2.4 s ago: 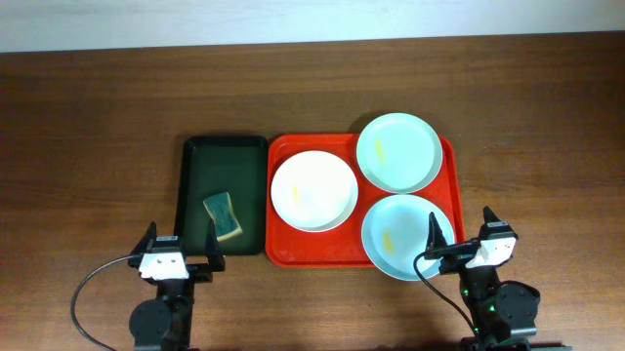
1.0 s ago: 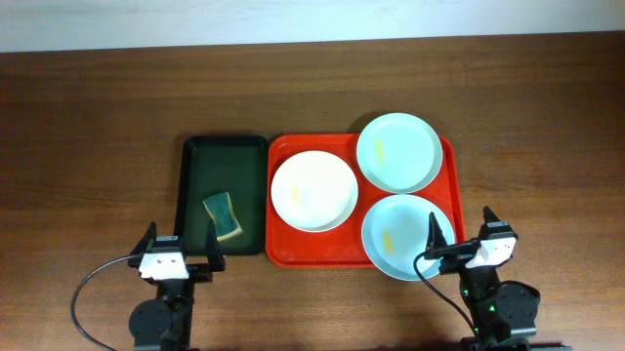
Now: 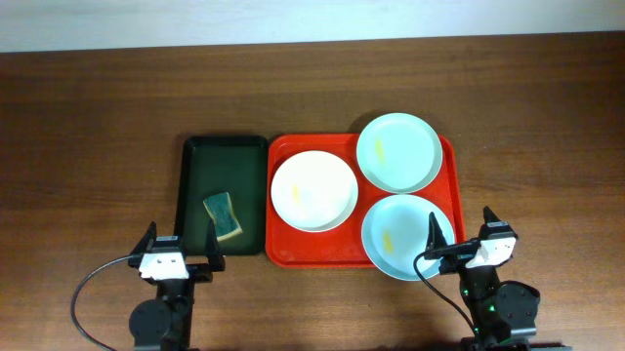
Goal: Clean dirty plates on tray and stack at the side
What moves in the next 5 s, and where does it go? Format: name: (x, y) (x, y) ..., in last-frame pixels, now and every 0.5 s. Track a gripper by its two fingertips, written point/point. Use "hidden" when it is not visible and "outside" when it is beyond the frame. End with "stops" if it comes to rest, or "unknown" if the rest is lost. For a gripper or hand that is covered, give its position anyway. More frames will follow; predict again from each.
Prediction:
robot's left gripper: (156, 224)/(209, 221) (156, 224)/(209, 221) (156, 224)/(209, 221) (156, 224)/(209, 221) (156, 224)/(209, 221) (156, 224)/(209, 221) (156, 224)/(209, 222) (152, 225)/(209, 226) (134, 193)/(198, 196) (172, 161)/(213, 160) (188, 194)/(192, 193)
robot's right gripper: (433, 214)/(483, 209) (433, 214)/(483, 209) (433, 214)/(483, 209) (433, 214)/(483, 209) (433, 214)/(483, 209) (433, 214)/(483, 209) (447, 210)/(500, 211) (456, 206)/(507, 210) (459, 179)/(515, 183) (420, 146)/(458, 153) (380, 171)/(405, 172)

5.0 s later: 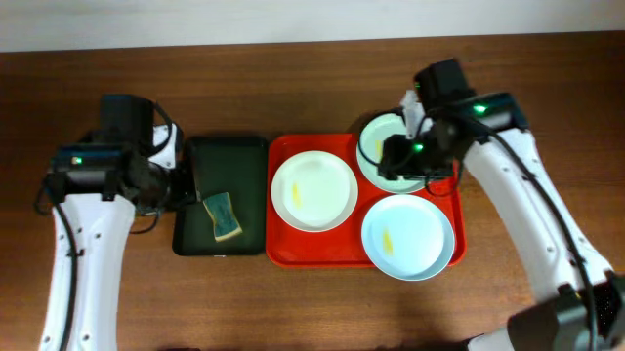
robot's left gripper: (188, 194)/(192, 193) (191, 197)/(197, 196) (191, 195)/(197, 194) (191, 195)/(197, 194) (190, 195)/(197, 194) (190, 196)/(197, 194) (189, 197)/(199, 194) (189, 203)/(200, 200) (205, 210)/(222, 207) (214, 212)/(228, 209) (215, 212)/(229, 209)
robot's right gripper: (380, 171)/(405, 172) (369, 165)/(389, 166) (353, 168)/(367, 168) (354, 182)/(364, 182) (350, 182)/(353, 181) (352, 183)/(356, 183) (359, 193)/(360, 193) stops

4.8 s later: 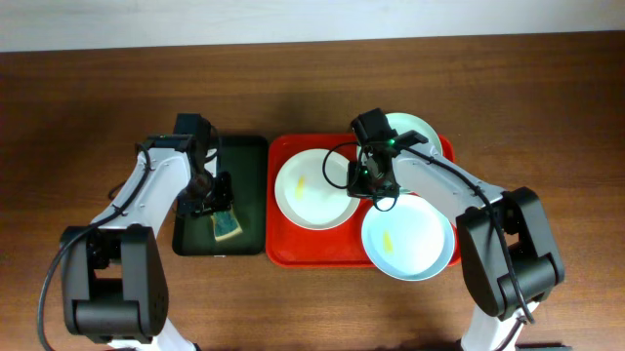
green and yellow sponge: (223, 216) (223, 216) (225, 205) (228, 187) (229, 183) (226, 188) (222, 180) (243, 167) (279, 178) (292, 191) (307, 195)
robot's left gripper: (214, 212)/(228, 208) (215, 216)/(229, 214) (218, 220)/(228, 218) (225, 200)/(225, 200) (229, 182)/(229, 182) (228, 184)/(228, 184) (222, 177)/(222, 177) (236, 166)/(236, 166) (288, 175)/(288, 175) (292, 189)/(292, 189) (313, 193)/(313, 193)

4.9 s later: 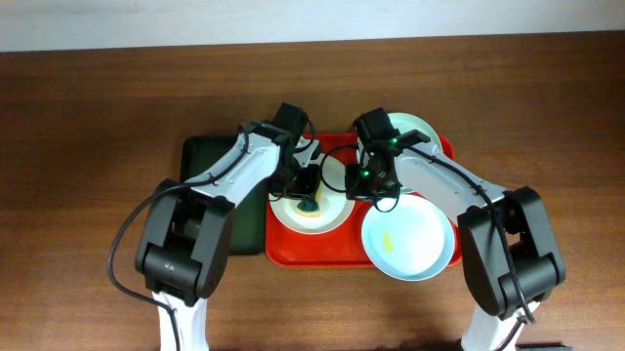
green and yellow sponge: (310, 197) (298, 187) (300, 185) (297, 183) (295, 185) (295, 188) (293, 194) (296, 199) (304, 196) (306, 194) (320, 202)
robot's left gripper: (313, 196)/(313, 196) (300, 174)/(300, 174) (300, 185)/(300, 185) (311, 181)/(311, 181) (293, 194)/(293, 194) (313, 198)/(313, 198) (290, 192)/(290, 192) (301, 198)/(301, 198) (313, 191)/(313, 191) (305, 197)/(305, 197) (321, 194)/(321, 194)

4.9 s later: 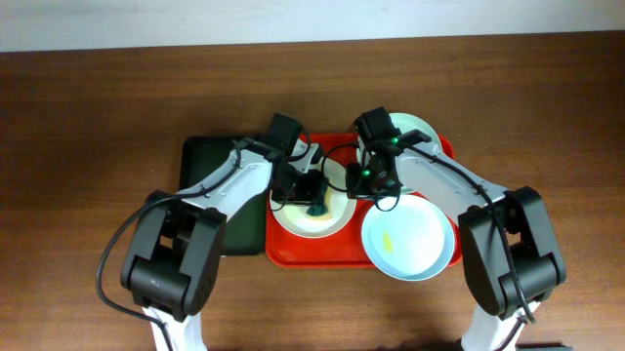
white plate: (313, 197) (313, 197) (313, 197) (313, 197) (313, 197) (313, 197) (313, 197) (313, 197) (311, 197) (316, 192) (309, 168)
green and yellow sponge: (319, 201) (322, 204) (316, 204) (255, 187) (233, 199) (217, 211) stops
robot's left gripper: (321, 199)/(321, 199) (315, 198)/(315, 198) (332, 207)/(332, 207) (258, 185)/(258, 185) (211, 184)/(211, 184) (214, 208)/(216, 208) (196, 177)/(227, 175) (168, 150)/(223, 146) stops
robot's right gripper: (355, 193)/(355, 193) (355, 193)/(355, 193) (355, 193)/(355, 193) (355, 193)/(355, 193) (355, 193)/(355, 193) (355, 193)/(355, 193) (350, 194)/(357, 194) (354, 193)/(354, 193) (351, 199)/(354, 199) (359, 194)/(359, 194) (357, 164)/(357, 164)

